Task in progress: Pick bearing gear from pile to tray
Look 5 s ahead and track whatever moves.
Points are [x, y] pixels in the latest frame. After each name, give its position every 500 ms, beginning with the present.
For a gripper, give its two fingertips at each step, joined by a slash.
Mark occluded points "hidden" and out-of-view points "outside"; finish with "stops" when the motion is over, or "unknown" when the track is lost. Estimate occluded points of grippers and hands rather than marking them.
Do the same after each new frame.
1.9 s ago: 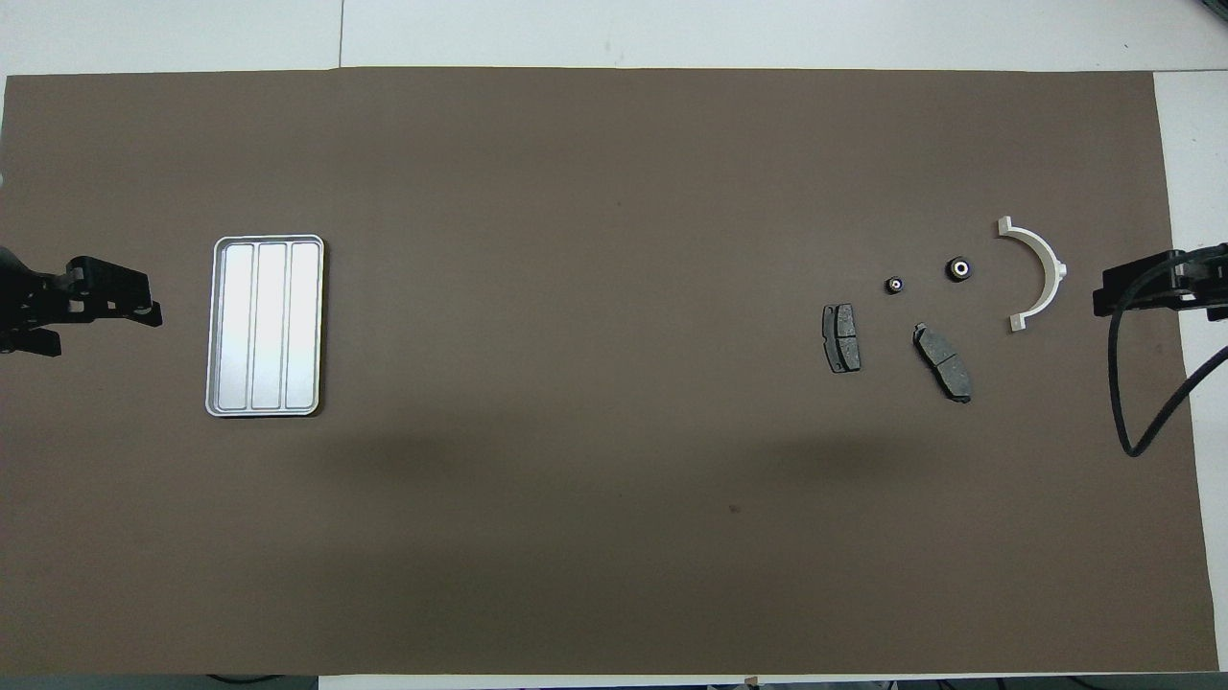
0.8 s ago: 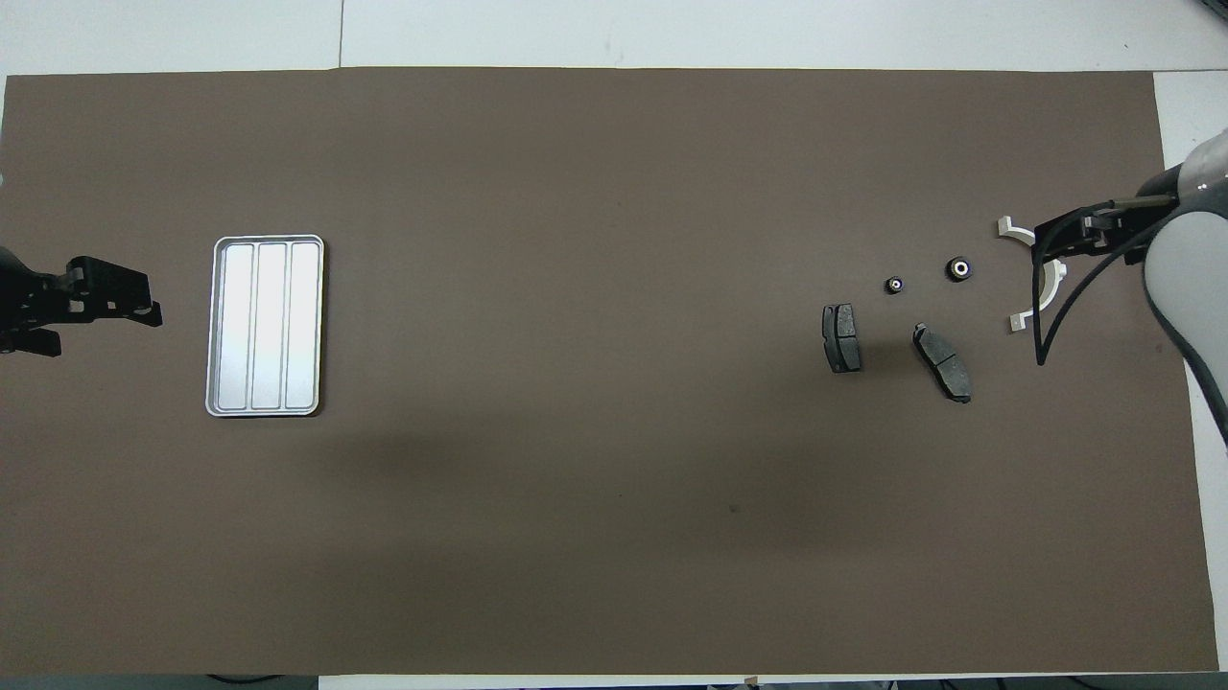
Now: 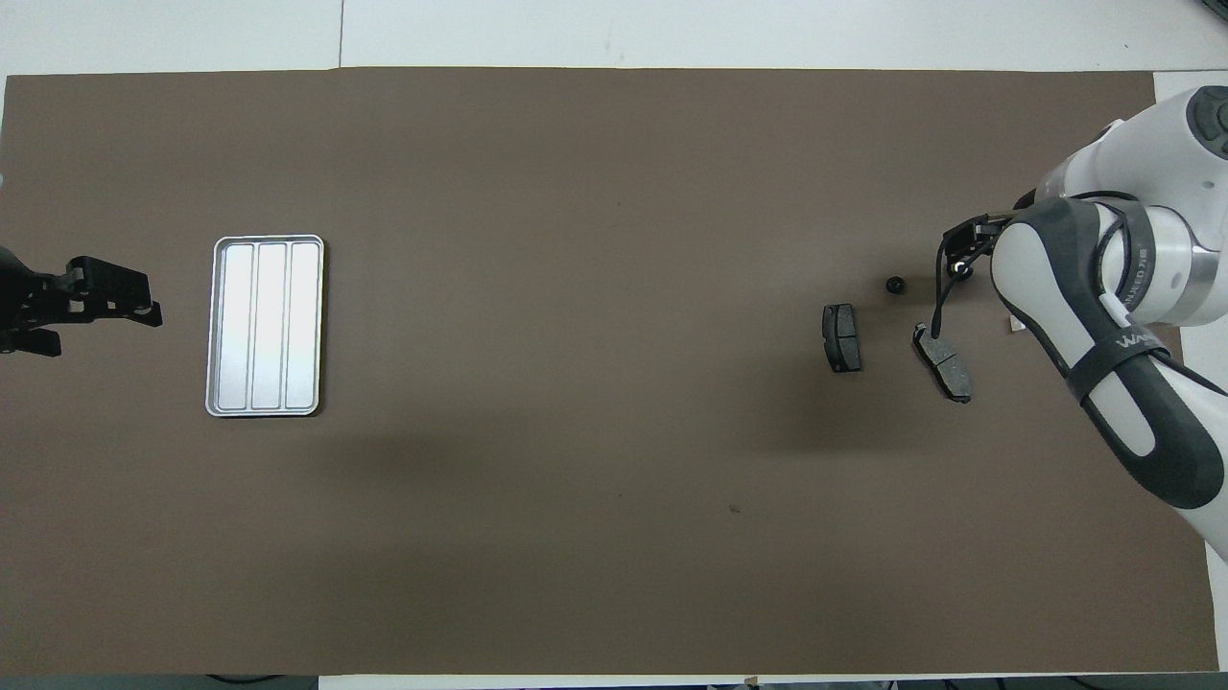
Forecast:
robot's right gripper: [1016, 253]/[947, 255] [995, 259]/[929, 262] [986, 259]/[925, 262] [956, 263]/[929, 265] [955, 264]/[931, 265] [950, 203]/[921, 204] [741, 256]/[711, 257] [614, 322]/[586, 323] [602, 331]/[576, 331] [601, 339]/[576, 340] [607, 343]/[572, 343]

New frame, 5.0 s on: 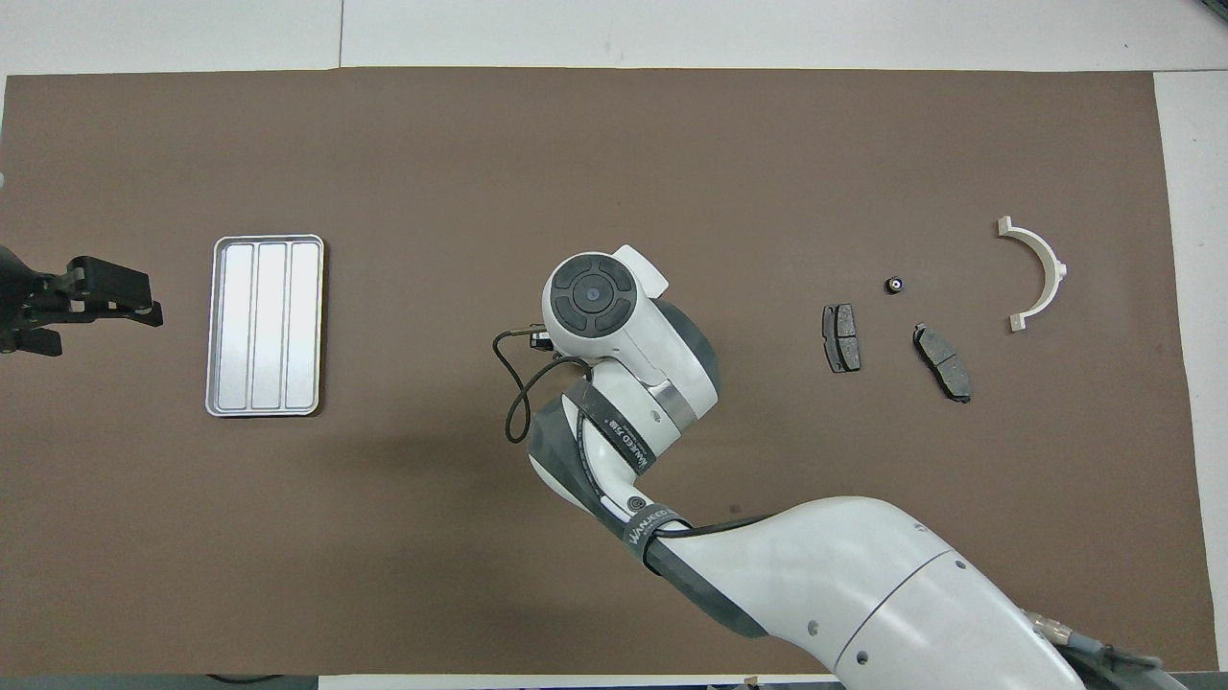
robot's left gripper: [149, 313]/[53, 342] [153, 313]/[57, 344] [274, 306]/[188, 353] [479, 305]/[414, 353] [565, 308]/[512, 352] [591, 296]/[542, 341] [610, 328]/[560, 370] [606, 331]/[556, 372] [604, 334]/[561, 370] [601, 344]/[581, 362] [589, 349]/[569, 364]
robot's right gripper: [608, 342]/[571, 343] [718, 267]/[642, 260] [965, 193]/[882, 196] [970, 212]/[895, 217] [947, 234]/[876, 239] [933, 258]/[866, 265] [933, 275]/[869, 283] [926, 279]/[866, 286] [915, 280]/[865, 287] [897, 283]/[881, 285] [918, 249]/[900, 251]

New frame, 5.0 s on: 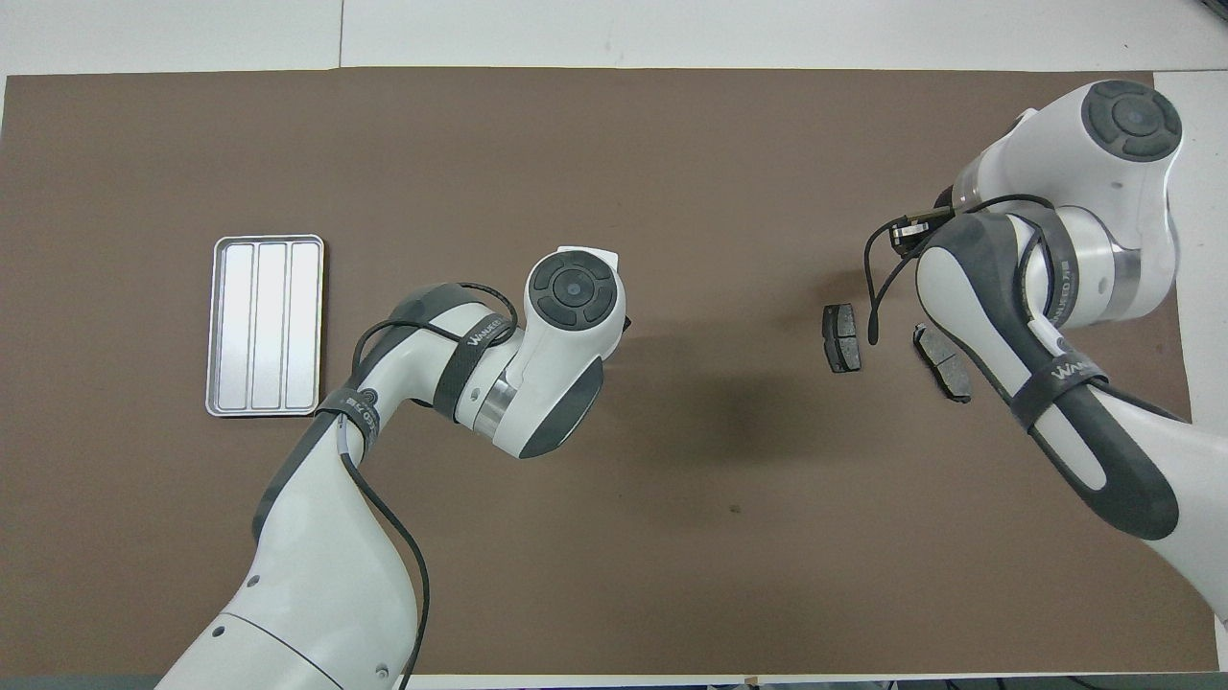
larger black bearing gear: hidden hidden [308, 303] [250, 327] [265, 355] [274, 359] [280, 362] [280, 362] [280, 362] hidden [280, 362]
robot's left gripper: [588, 349]/[568, 364] [501, 307]/[480, 323] [316, 297]/[291, 311] [260, 321]/[236, 333] [274, 348]/[251, 360] [290, 357]/[267, 369] [297, 354]/[259, 374] [306, 305]/[240, 337] [416, 291]/[354, 329] [550, 287]/[493, 327] [584, 303]/[529, 341]
robot's right gripper: [918, 248]/[901, 250] [876, 230]/[857, 233] [740, 271]/[721, 272] [614, 344]/[595, 342] [589, 349]/[571, 348] [584, 350]/[568, 349] [589, 352]/[572, 351] [605, 347]/[550, 344] [757, 250]/[679, 249] [1034, 219]/[937, 232] [1130, 293]/[1034, 292]

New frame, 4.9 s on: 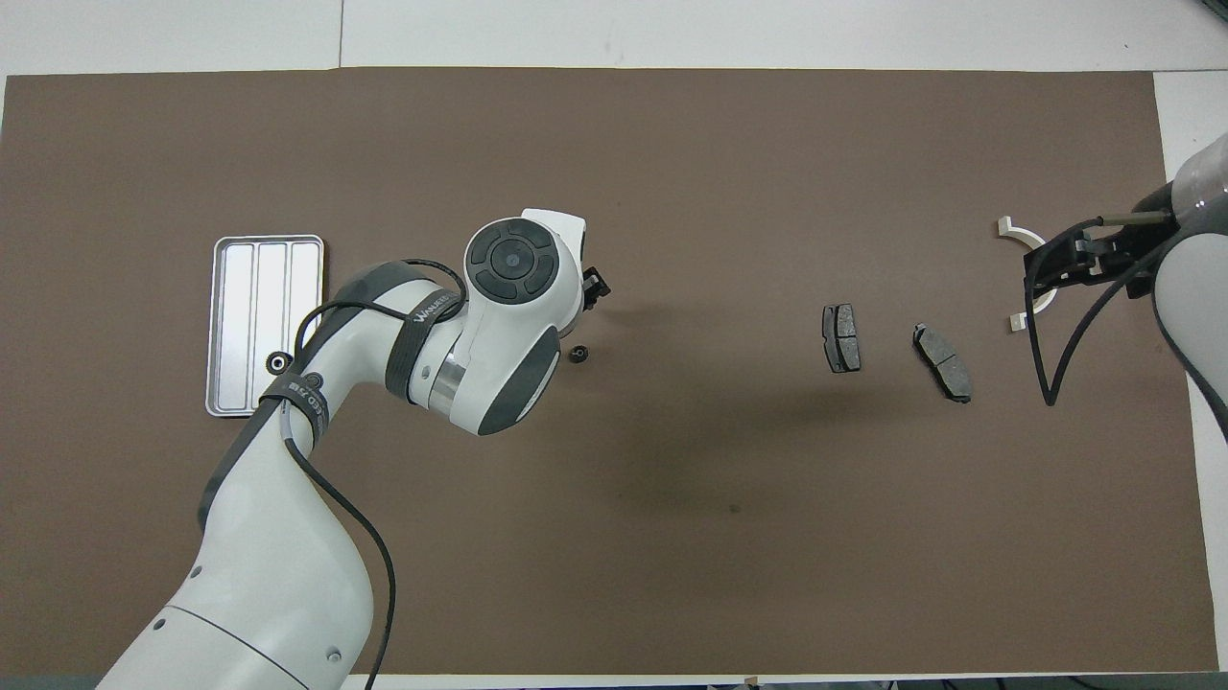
smaller black bearing gear: [578, 355] hidden hidden hidden hidden hidden hidden [416, 286] [260, 266] [248, 275] [249, 287]
robot's left gripper: [581, 300]/[526, 338] [597, 320]/[547, 354] [602, 325]/[553, 359] [599, 326]/[556, 357] [595, 329]/[562, 354] [585, 335]/[572, 345] [558, 322]/[545, 333] [418, 270]/[403, 281] [261, 256]/[245, 264] [239, 263]/[223, 270] [251, 280]/[236, 287]
robot's right gripper: [1120, 286]/[1025, 287] [1135, 280]/[1034, 283] [1165, 269]/[1062, 269] [1191, 269]/[1086, 268] [1182, 286]/[1081, 284] [1179, 294]/[1079, 292] [1182, 308]/[1081, 305] [1195, 319]/[1091, 316] stops

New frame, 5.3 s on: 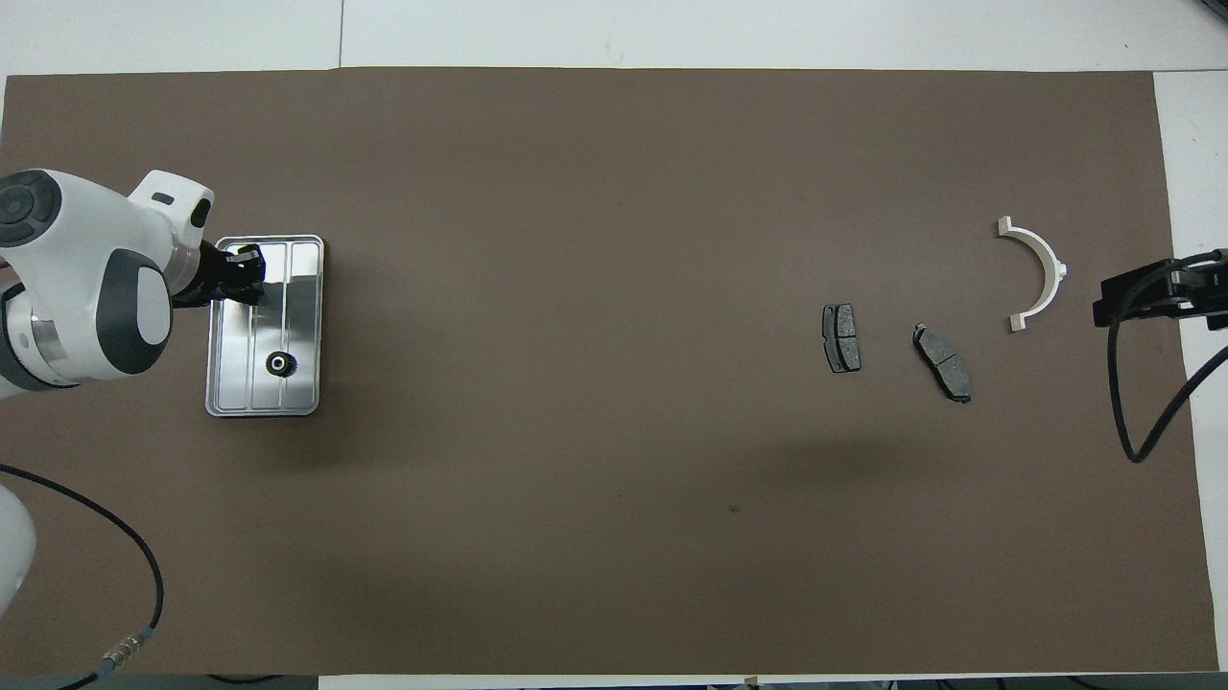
robot's left gripper: [253, 283]/[237, 290] [260, 271]/[216, 291] [200, 255]/[129, 289] [142, 307]/[57, 347] [139, 334]/[51, 374] [139, 327]/[51, 367] [141, 313]/[55, 352] [146, 303]/[60, 342] [141, 300]/[54, 337] [125, 295]/[29, 330] [128, 297]/[29, 325]

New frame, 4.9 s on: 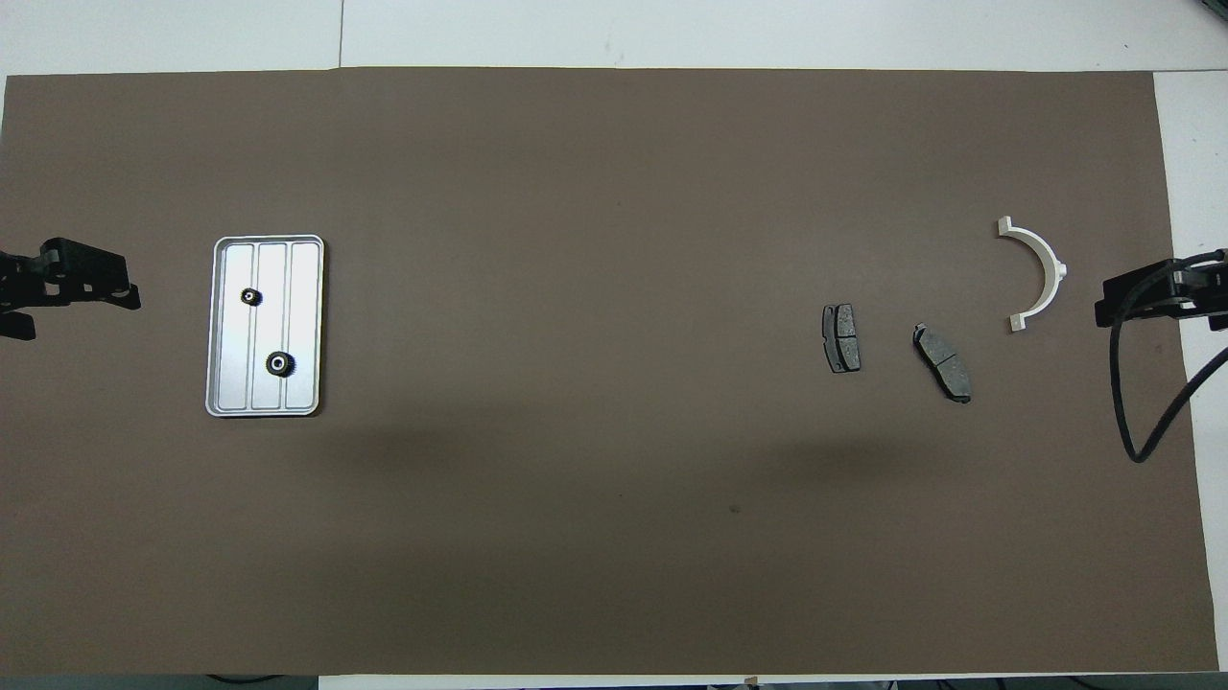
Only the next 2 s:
robot's left gripper: [126, 296]/[26, 325] [155, 299]/[56, 321] stops

